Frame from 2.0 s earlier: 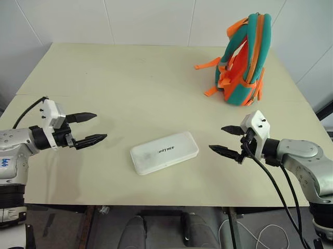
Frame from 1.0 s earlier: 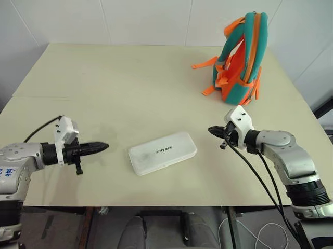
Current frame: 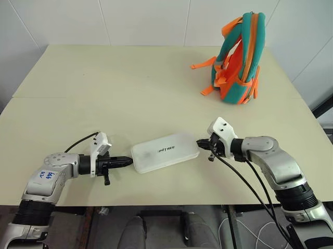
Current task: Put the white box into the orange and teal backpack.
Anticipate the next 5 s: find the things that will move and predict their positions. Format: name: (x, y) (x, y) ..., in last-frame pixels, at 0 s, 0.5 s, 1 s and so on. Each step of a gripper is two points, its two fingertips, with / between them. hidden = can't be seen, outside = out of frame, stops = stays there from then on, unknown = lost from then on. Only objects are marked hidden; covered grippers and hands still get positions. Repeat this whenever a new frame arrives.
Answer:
white box: (165, 153) (164, 160) (165, 164) (165, 164) (165, 164) (165, 164) (166, 164) (166, 163) (167, 163) (168, 164) (169, 147)
left gripper: (132, 160)/(133, 162) (129, 159)/(130, 160) (130, 162)/(131, 163) (117, 151)/(122, 158) (118, 153)/(125, 158) (128, 158)/(134, 156) (137, 159)/(144, 157) (144, 161)/(151, 158) (147, 162)/(151, 159) (146, 163)/(150, 161) (149, 146)/(153, 144)
right gripper: (197, 141)/(196, 143) (199, 158)/(198, 160) (201, 163)/(200, 164) (213, 153)/(209, 163) (218, 147)/(210, 163) (217, 145)/(208, 163) (214, 145)/(205, 163) (210, 146)/(202, 164) (209, 146)/(202, 164) (226, 122)/(212, 136) (252, 83)/(235, 87)

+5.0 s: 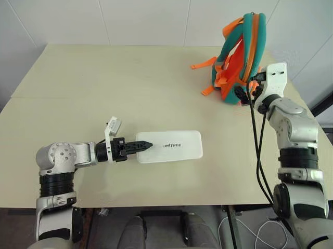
white box: (169, 147) (171, 142) (169, 140) (153, 124) (144, 114) (147, 116) (148, 115) (149, 113) (147, 109) (144, 101) (140, 95)
orange and teal backpack: (240, 62) (235, 58) (235, 58) (232, 78) (246, 98) (254, 107) (260, 108) (261, 109) (258, 108) (256, 106) (252, 105)
beige plush zipper charm: hidden hidden hidden (207, 49) (211, 65) (214, 75) (216, 80) (217, 83) (215, 82) (214, 80) (212, 79)
left gripper: (149, 146)/(153, 144) (152, 144)/(156, 141) (150, 142)/(155, 139) (135, 127)/(139, 123) (127, 116)/(130, 113) (130, 117)/(133, 114) (131, 117)/(135, 114) (132, 114)/(135, 111) (129, 112)/(132, 108) (126, 106)/(129, 103) (122, 103)/(124, 99)
right gripper: (252, 83)/(235, 87) (251, 71)/(233, 73) (252, 71)/(243, 72) (253, 95)/(245, 99) (274, 117)/(261, 122) (292, 112)/(274, 122) (308, 89)/(292, 97) (261, 106)/(239, 128) (237, 127)/(217, 141) (224, 112)/(210, 118) (207, 97)/(201, 98)

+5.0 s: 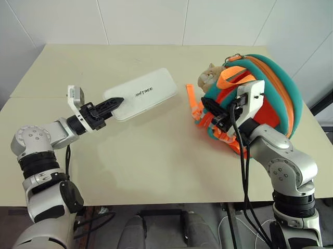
white box: (140, 95) (113, 78) (107, 73) (106, 74) (97, 81) (115, 94) (133, 106) (164, 106) hidden hidden hidden
orange and teal backpack: (252, 105) (221, 107) (202, 115) (194, 124) (198, 119) (199, 118) (200, 117) (202, 115) (202, 114) (199, 116) (198, 116)
beige plush zipper charm: (212, 79) (173, 92) (156, 112) (155, 131) (164, 123) (164, 125) (164, 127) (163, 122) (159, 121) (155, 124) (157, 124)
left gripper: (122, 103)/(124, 99) (95, 91)/(97, 86) (88, 87)/(90, 83) (84, 86)/(86, 84) (72, 88)/(75, 92) (89, 92)/(92, 102) (107, 96)/(109, 111) (159, 100)/(159, 113) (170, 101)/(172, 119) (142, 96)/(148, 122) (135, 91)/(143, 119)
right gripper: (207, 97)/(201, 98) (171, 107)/(169, 109) (167, 130)/(165, 132) (177, 153)/(174, 156) (185, 145)/(183, 147) (186, 142)/(184, 144) (186, 139)/(184, 142) (183, 137)/(181, 139) (180, 136)/(178, 139) (179, 138)/(177, 140) (178, 139)/(176, 141)

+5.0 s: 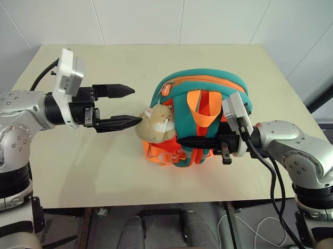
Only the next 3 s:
orange and teal backpack: (198, 116) (198, 117) (198, 116) (196, 114) (193, 115) (191, 116) (196, 117)
beige plush zipper charm: (157, 124) (159, 125) (159, 122) (145, 99) (128, 109) (131, 131) (131, 122)
left gripper: (135, 91)/(143, 119) (157, 113)/(162, 142) (156, 117)/(158, 129) (137, 94)/(139, 104) (124, 105)/(125, 113) (127, 125)/(129, 132) (126, 118)/(129, 127)
right gripper: (178, 139)/(176, 141) (178, 139)/(176, 141) (177, 137)/(175, 139) (177, 135)/(175, 137) (177, 137)/(175, 139) (181, 137)/(177, 141) (197, 136)/(187, 147)

